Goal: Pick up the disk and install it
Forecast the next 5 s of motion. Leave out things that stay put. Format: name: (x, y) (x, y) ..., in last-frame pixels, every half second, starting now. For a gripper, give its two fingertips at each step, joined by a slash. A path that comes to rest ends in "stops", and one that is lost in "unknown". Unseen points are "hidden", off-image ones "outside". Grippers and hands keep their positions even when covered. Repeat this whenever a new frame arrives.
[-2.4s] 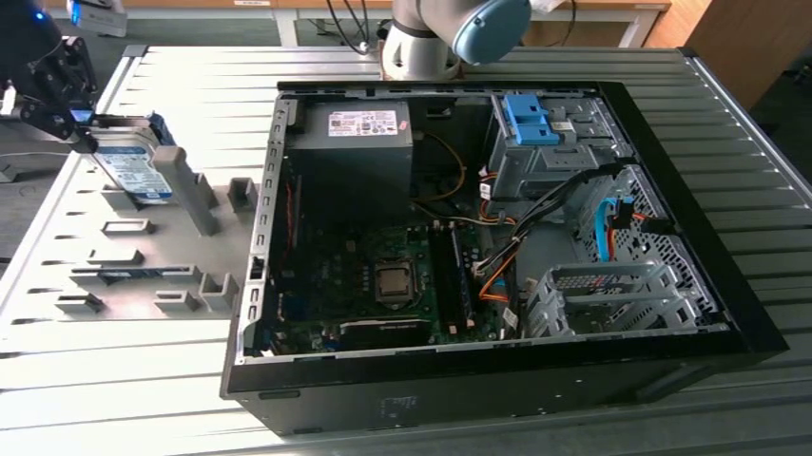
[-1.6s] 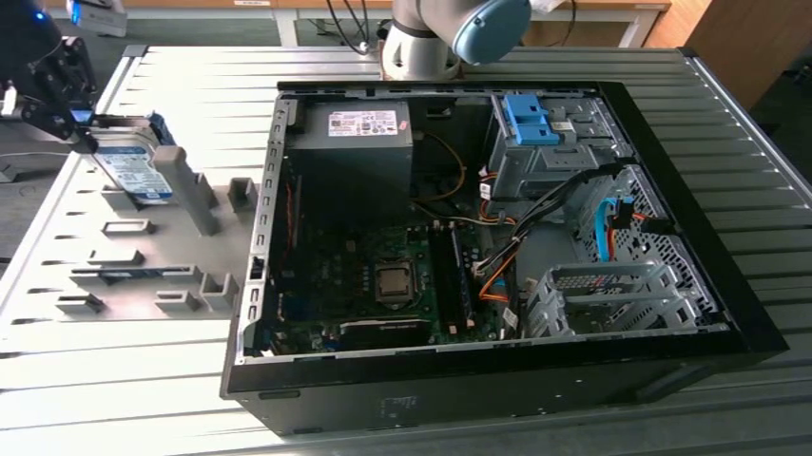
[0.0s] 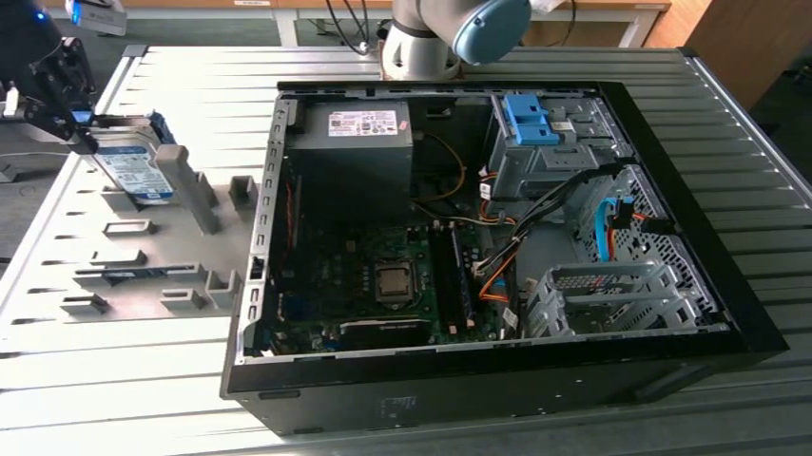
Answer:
hard disk in blue caddy: (136, 160) (136, 160) (136, 160) (136, 159) (134, 158) (133, 156) (132, 155) (130, 152) (126, 144) (123, 137) (121, 134)
gripper: (100, 138)/(93, 154) (101, 136)/(92, 156) (101, 136)/(92, 156) (100, 138)/(93, 154) (100, 138)/(93, 154) (100, 138)/(93, 154) (99, 137)/(92, 153) (95, 131)/(88, 147) (90, 123)/(82, 139) (85, 116)/(77, 132) (81, 109)/(72, 126)

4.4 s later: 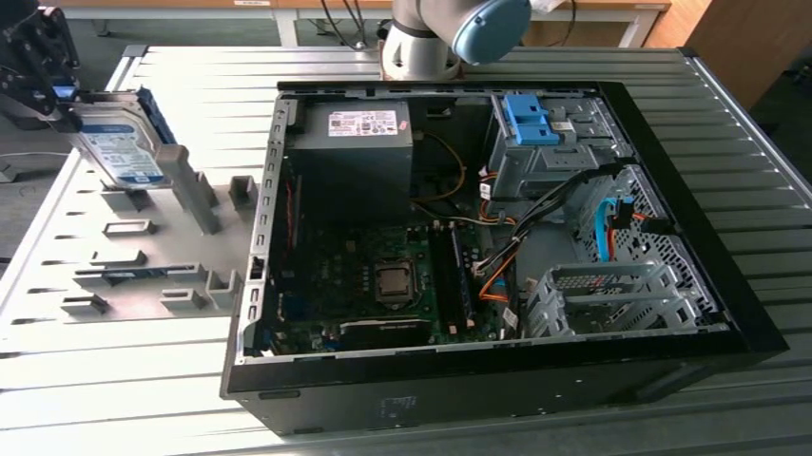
hard disk in blue caddy: (123, 138) (121, 135) (119, 132) (117, 129) (115, 125) stops
gripper: (86, 117)/(78, 134) (82, 111)/(73, 127) (78, 104)/(69, 121) stops

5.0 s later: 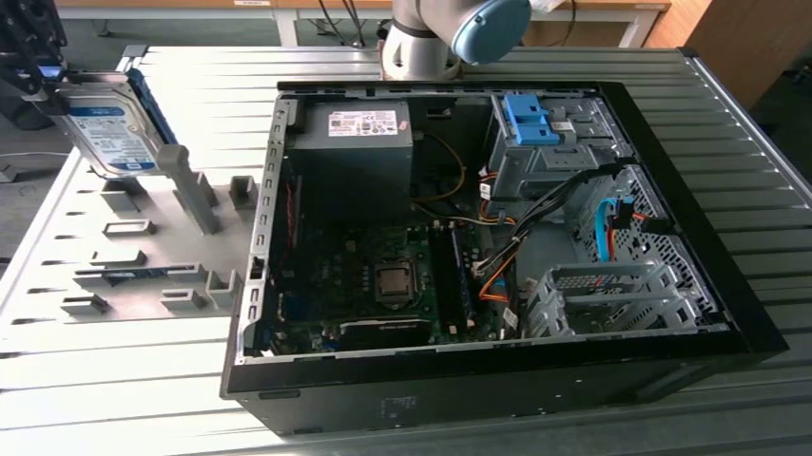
hard disk in blue caddy: (114, 123) (114, 122) (113, 121) (112, 118) (110, 114) (108, 109) (105, 104) (102, 98) (99, 91) (97, 86) (94, 81)
gripper: (75, 99)/(66, 115) (74, 97)/(65, 113) (74, 97)/(65, 113) (73, 95)/(64, 111) (70, 91)/(60, 107) (65, 84)/(56, 100) (62, 79)/(52, 95) (58, 73)/(48, 89) (52, 64)/(42, 81) (46, 55)/(35, 71) (44, 52)/(33, 68)

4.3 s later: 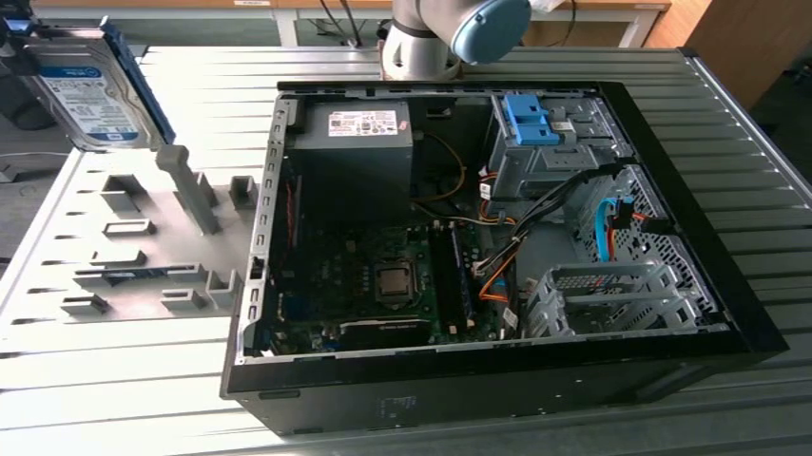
hard disk in blue caddy: (98, 87) (95, 83) (92, 78) (89, 74) (86, 69) (82, 62) (77, 53) (72, 44) (66, 34) (61, 26) (57, 20)
gripper: (48, 58)/(38, 75) (45, 53)/(34, 69) (42, 49)/(31, 66) (38, 43)/(26, 59) (34, 37)/(22, 53) (28, 27)/(15, 44) (21, 17)/(8, 33) (12, 4)/outside outside outside outside

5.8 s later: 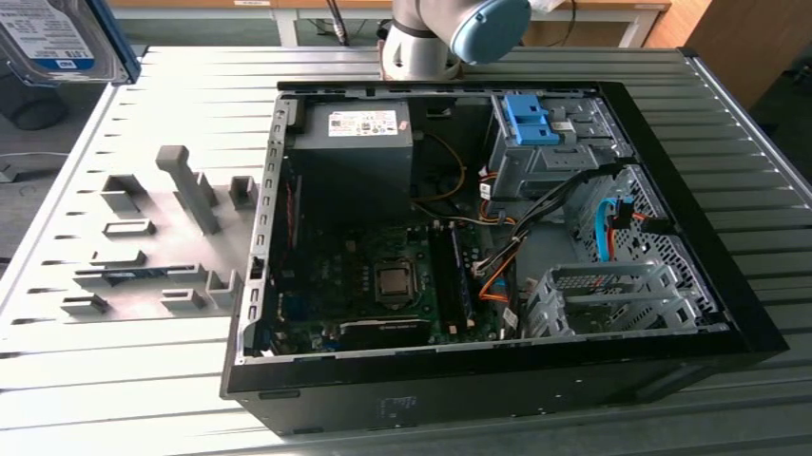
hard disk in blue caddy: (57, 20) (56, 22) (53, 24) (50, 21) (47, 18) (44, 15) (41, 13) (42, 11) (48, 11) (57, 11) (64, 11)

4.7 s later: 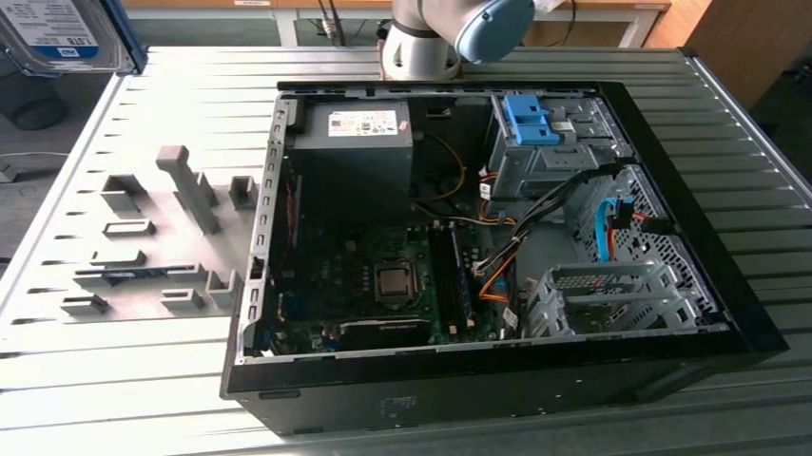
hard disk in blue caddy: (61, 11) (66, 11) (71, 11) (75, 11) (80, 11) (84, 11) (88, 11) (92, 11) (96, 11) (104, 11) (112, 11)

